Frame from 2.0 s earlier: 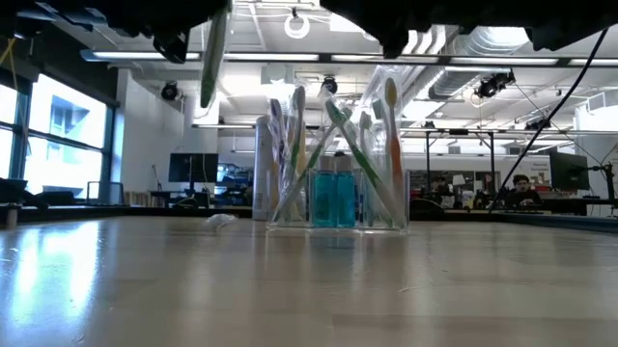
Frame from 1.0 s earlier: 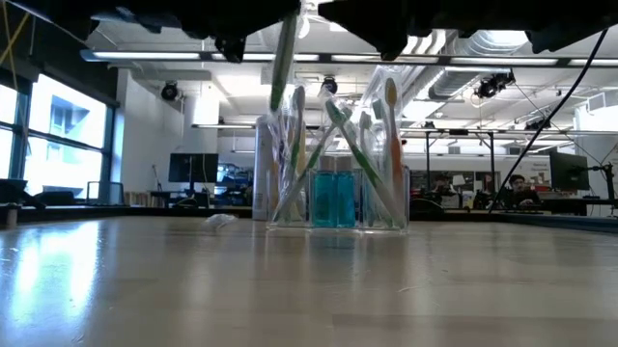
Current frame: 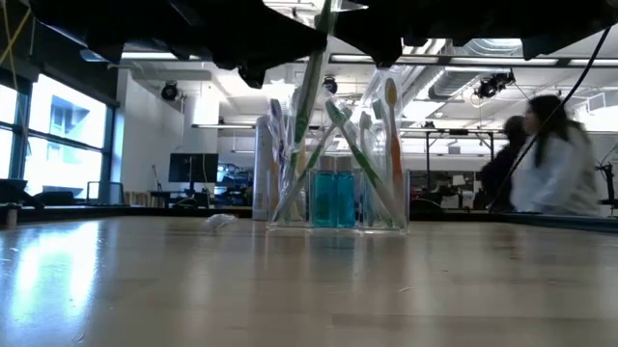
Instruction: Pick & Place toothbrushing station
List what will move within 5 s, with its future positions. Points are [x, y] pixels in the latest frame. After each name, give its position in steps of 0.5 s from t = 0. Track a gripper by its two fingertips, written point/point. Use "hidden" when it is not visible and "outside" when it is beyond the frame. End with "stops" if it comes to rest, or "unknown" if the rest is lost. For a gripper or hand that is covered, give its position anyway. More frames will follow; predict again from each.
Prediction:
green wrapped toothbrush: [314, 71] [323, 76] [325, 79] [342, 80] [379, 70] [380, 93] [381, 115] [376, 130] [369, 144] [363, 155] [363, 155]
robot's left gripper: [322, 41]/[322, 40] [331, 51]/[331, 50] [331, 51]/[331, 48] [328, 67]/[330, 56] [315, 101]/[316, 96] [314, 103]/[315, 97] [304, 124]/[303, 124] [291, 111]/[289, 109] [276, 103]/[272, 100] [232, 101]/[225, 100] [222, 127]/[216, 130]
robot's right gripper: outside/[317, 19] [322, 3]/[317, 24] [320, 20]/[319, 22] [323, 46]/[323, 48] [366, 31]/[366, 32] [384, 54]/[385, 54] [365, 85]/[365, 85] [368, 133]/[371, 134] [367, 136]/[372, 140] [381, 109]/[384, 115] [419, 100]/[412, 114]

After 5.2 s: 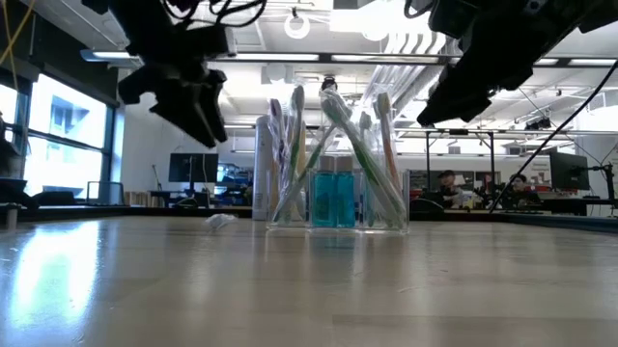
blue wrapped toothbrush: [220, 222] [220, 222] [220, 222] [220, 222] [214, 222] [201, 221] [180, 215] [167, 183] [209, 109] [261, 67] [279, 98]
robot's left gripper: [224, 138]/[213, 144] [219, 176]/[183, 191] [232, 208]/[200, 220] [227, 227]/[193, 237] [215, 234]/[178, 241] [180, 251]/[176, 251] [170, 252]/[167, 252] [161, 200]/[157, 200] [244, 33]/[241, 32] [266, 40]/[265, 40] [284, 74]/[284, 73]
robot's right gripper: [424, 104]/[416, 118] [421, 105]/[415, 117] [421, 105]/[415, 117] [421, 105]/[415, 117] [421, 105]/[414, 117] [421, 105]/[414, 117] [421, 105]/[414, 117] [421, 104]/[414, 117] [417, 99]/[411, 113] [415, 96]/[409, 109] [411, 87]/[404, 101]

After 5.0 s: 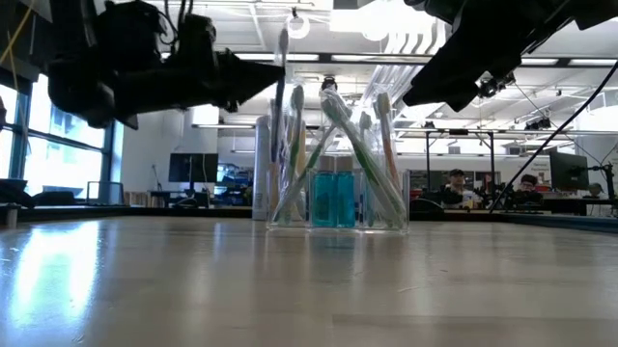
blue wrapped toothbrush: [279, 98] [294, 122] [293, 133] [292, 144] [293, 149] [296, 135] [293, 146] [291, 152] stops
robot's left gripper: [284, 74]/[284, 73] [301, 96]/[301, 95] [301, 132]/[301, 132] [301, 134]/[302, 132] [302, 130]/[303, 127] [301, 115]/[303, 111] [301, 129]/[302, 125] [302, 131]/[301, 126] [303, 120]/[301, 122] [302, 134]/[297, 154] [297, 126]/[297, 161]

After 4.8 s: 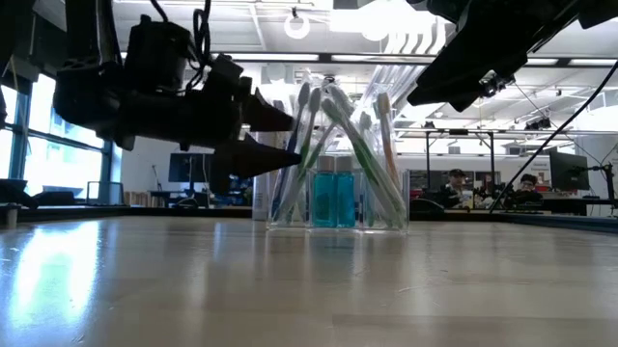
robot's left gripper: [300, 127]/[298, 159] [295, 126]/[295, 162] [286, 94]/[292, 131] [256, 64]/[256, 94] [208, 33]/[180, 45] [170, 48]/[134, 42] [117, 69]/[89, 55] [100, 64]/[97, 62] [105, 100]/[104, 100] [112, 97]/[112, 97] [108, 88]/[107, 88]
robot's right gripper: [416, 86]/[408, 101] [416, 86]/[408, 101] [416, 86]/[408, 101] [421, 87]/[413, 102] [410, 109]/[401, 120] [430, 81]/[429, 82] [475, 31]/[474, 31] [495, 53]/[495, 53] [503, 41]/[502, 42] [542, 55]/[541, 55] [523, 86]/[523, 87]

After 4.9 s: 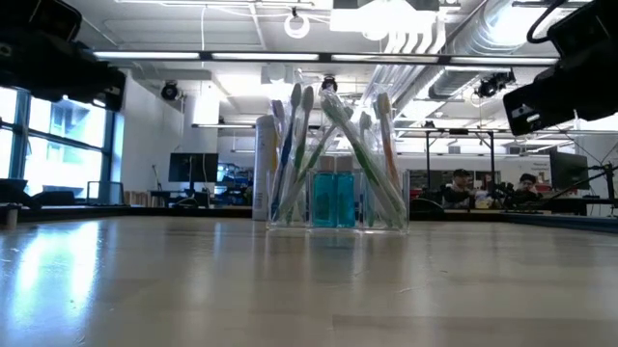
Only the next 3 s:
robot's left gripper: [110, 83]/[109, 83] [115, 90]/[114, 90] [122, 83]/[122, 82] [122, 64]/[121, 64] [125, 87]/[125, 87] [124, 79]/[124, 78] [124, 75]/[124, 75]
robot's right gripper: [517, 95]/[516, 95] [525, 83]/[524, 83] [511, 80]/[511, 81] [508, 79]/[508, 80] [504, 81]/[504, 81] [498, 82]/[497, 82] [498, 81]/[497, 82]

